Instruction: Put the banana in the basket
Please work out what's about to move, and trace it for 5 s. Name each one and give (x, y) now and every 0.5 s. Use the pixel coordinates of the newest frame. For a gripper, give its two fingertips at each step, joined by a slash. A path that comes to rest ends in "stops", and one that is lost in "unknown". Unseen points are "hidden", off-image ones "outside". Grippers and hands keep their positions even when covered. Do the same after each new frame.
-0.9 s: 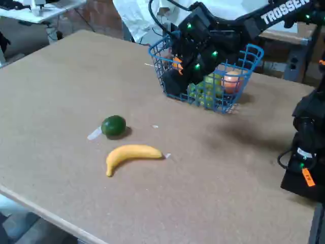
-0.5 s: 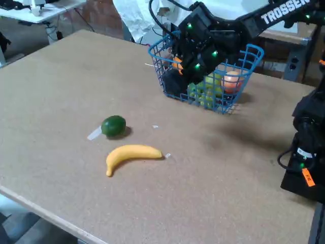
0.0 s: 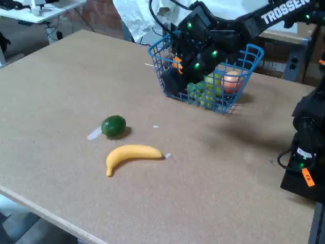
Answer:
yellow banana: (131, 154) (131, 154) (131, 154) (131, 154) (131, 154) (131, 154) (131, 154) (131, 154) (131, 155) (131, 156) (120, 145)
gripper: (167, 89)/(172, 86) (155, 96)/(167, 86) (145, 127)/(151, 109) (137, 150)/(136, 132) (139, 153)/(135, 134) (133, 158)/(130, 139) (130, 160)/(128, 140) (130, 167)/(129, 147) (127, 162)/(127, 152) (128, 158)/(128, 157) (121, 150)/(121, 149)

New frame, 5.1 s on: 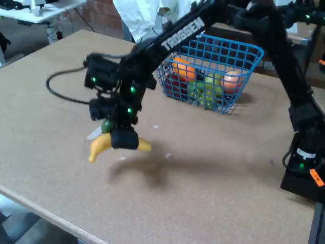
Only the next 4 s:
yellow banana: (117, 143) (106, 79) (132, 41) (168, 35) (198, 26) (203, 39) (201, 47) (208, 67) (210, 68)
gripper: (116, 145)/(116, 143) (106, 80)/(107, 79) (135, 36)/(136, 35) (167, 26)/(169, 26) (198, 21)/(200, 21) (203, 35)/(205, 35) (202, 43)/(203, 43) (196, 45)/(211, 45) (193, 44)/(213, 44)

